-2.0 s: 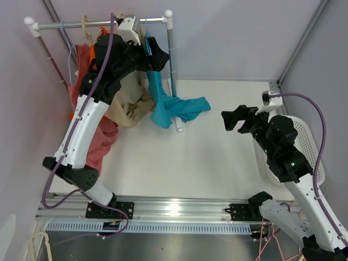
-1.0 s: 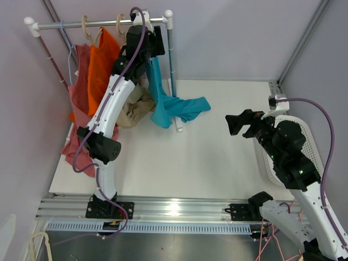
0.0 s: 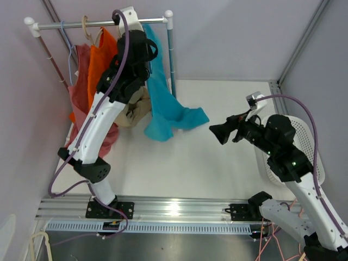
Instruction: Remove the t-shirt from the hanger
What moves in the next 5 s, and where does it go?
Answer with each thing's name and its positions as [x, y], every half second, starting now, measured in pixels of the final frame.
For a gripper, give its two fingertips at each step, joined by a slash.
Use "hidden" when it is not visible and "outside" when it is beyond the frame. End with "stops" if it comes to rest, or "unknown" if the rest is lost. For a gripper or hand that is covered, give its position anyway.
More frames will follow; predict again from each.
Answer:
teal t-shirt: [168, 99] [164, 142] [166, 147] [167, 160] [188, 146] [253, 56] [295, 114] [289, 145] [283, 151] stops
light blue wire hanger: [152, 55] [149, 112] [149, 114] [150, 112] [112, 148] [123, 155] [133, 111] [133, 87] [141, 69] [152, 57] [158, 56]
robot's left gripper: [143, 43]/[143, 43] [144, 84]/[144, 84] [146, 89]/[146, 89] [156, 94]/[156, 94] [106, 128]/[106, 128] [127, 140]/[127, 140] [135, 93]/[135, 93] [133, 67]/[133, 67] [141, 49]/[141, 49] [153, 39]/[153, 39] [160, 47]/[165, 47]
robot's right gripper: [210, 126]/[226, 118] [168, 164]/[175, 144] [149, 167]/[149, 167] [155, 205]/[155, 205] [210, 122]/[210, 122] outside [337, 47]/[337, 47] [332, 89]/[332, 89] [302, 100]/[314, 117] [295, 69]/[315, 83] [278, 79]/[297, 89]

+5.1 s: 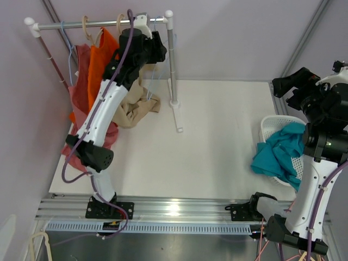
beige t-shirt: [131, 88] [131, 88] [131, 88] [133, 87] [131, 85] [138, 117] [141, 139] [147, 151] [158, 153] [184, 137] [252, 106]
beige plastic hanger: [127, 53] [127, 53] [127, 53] [130, 51] [122, 44] [127, 85] [130, 108] [136, 112] [134, 125] [121, 159] [123, 137]
robot's left gripper: [154, 50]/[166, 49] [109, 39]/[131, 35] [119, 44]/[133, 42] [129, 37]/[129, 37] [119, 34]/[119, 34] [122, 71]/[122, 71] [123, 94]/[123, 94] [128, 93]/[128, 93] [135, 93]/[135, 93] [123, 141]/[123, 141] [130, 118]/[130, 118]
robot's right gripper: [275, 79]/[294, 89] [263, 84]/[282, 92] [263, 80]/[282, 87] [263, 80]/[282, 87] [254, 85]/[273, 88] [175, 146]/[184, 130] [136, 165]/[145, 144] [137, 174]/[137, 174] [162, 180]/[162, 180] [217, 121]/[217, 121] [296, 13]/[296, 13]

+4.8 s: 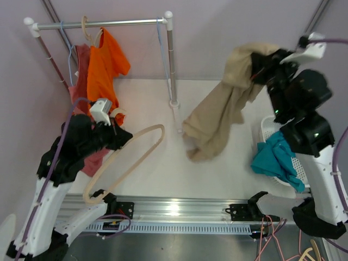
beige t-shirt: [226, 103] [281, 109] [292, 134] [288, 147] stops
beige plastic hanger: [124, 158] [122, 112] [126, 83] [133, 69] [140, 63] [151, 81] [159, 100] stops
robot's left gripper: [131, 135]/[131, 135] [123, 91]/[123, 91] [124, 54]/[124, 54] [131, 47]/[131, 47] [146, 40]/[146, 40] [143, 41]/[149, 41] [116, 33]/[132, 31] [112, 93]/[133, 89] [96, 95]/[118, 88] [97, 104]/[119, 98] [99, 106]/[120, 100]
robot's right gripper: [254, 53]/[254, 53] [333, 27]/[333, 27] [316, 112]/[316, 112] [308, 106]/[319, 125] [297, 90]/[313, 107] [291, 92]/[307, 108] [286, 92]/[302, 106] [241, 93]/[257, 97] [176, 119]/[190, 119] [154, 102]/[168, 103] [155, 97]/[169, 99]

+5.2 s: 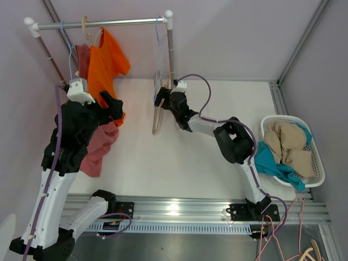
beige plastic hanger: [159, 101] [159, 101] [159, 100] [155, 119] [149, 145] [126, 134] [123, 88] [132, 81] [159, 72] [181, 59] [195, 45]
robot's left gripper: [100, 106]/[121, 101] [102, 106]/[122, 101] [102, 106]/[123, 101] [103, 109]/[124, 104] [94, 128]/[115, 123] [78, 136]/[99, 129] [77, 141]/[98, 133] [86, 129]/[108, 126] [104, 120]/[124, 136] [128, 101]/[143, 128] [144, 79]/[163, 102]
robot's right gripper: [156, 97]/[169, 98] [158, 97]/[170, 98] [161, 98]/[161, 98] [155, 105]/[155, 105] [156, 134]/[156, 134] [124, 130]/[124, 130] [126, 86]/[127, 86] [129, 88]/[129, 88] [141, 88]/[141, 88] [184, 63]/[184, 63] [196, 52]/[196, 52]

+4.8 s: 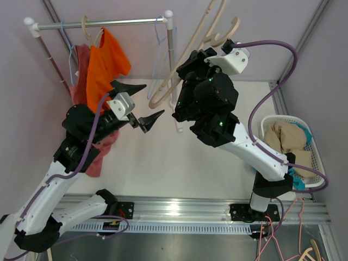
beige plastic hanger: [194, 46] [196, 44] [198, 42] [203, 37] [177, 34] [147, 56] [136, 88] [132, 105] [129, 126] [115, 109] [120, 74]
robot's left gripper: [147, 86]/[164, 109] [147, 81]/[163, 98] [164, 92]/[165, 93] [172, 90]/[172, 90] [155, 65]/[155, 65] [132, 75]/[132, 75] [110, 108]/[110, 108] [113, 115]/[113, 116] [106, 137]/[106, 137] [99, 122]/[100, 122] [109, 90]/[110, 90]
robot's right gripper: [197, 52]/[197, 52] [198, 51]/[198, 51] [198, 49]/[198, 49] [185, 43]/[208, 64] [179, 100]/[205, 109] [204, 108]/[229, 116] [210, 108]/[234, 116] [211, 107]/[235, 115] [211, 106]/[236, 114] [208, 107]/[233, 115] [203, 108]/[230, 114]

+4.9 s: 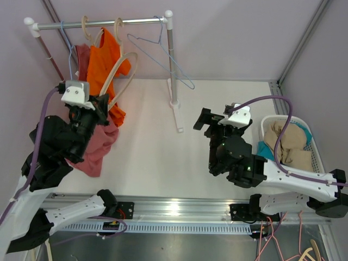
beige plastic hanger: [119, 75] [127, 66] [135, 57] [146, 57] [150, 58] [149, 57] [151, 56] [149, 56] [150, 57] stops
robot's left gripper: [108, 93]/[108, 93] [121, 80]/[121, 81] [128, 72]/[129, 72] [140, 74]/[140, 74] [119, 76]/[144, 83] [82, 76]/[109, 76] [86, 57]/[109, 54] [78, 43]/[99, 38] [90, 35]/[96, 34] [93, 31]/[93, 31] [89, 26]/[89, 26]
robot's right gripper: [204, 108]/[230, 114] [204, 108]/[230, 114] [204, 108]/[230, 114] [202, 110]/[229, 115] [202, 109]/[228, 113] [187, 93]/[210, 91] [196, 85]/[219, 83] [206, 81]/[228, 81] [209, 81]/[230, 81] [208, 82]/[229, 82] [206, 83]/[227, 82]

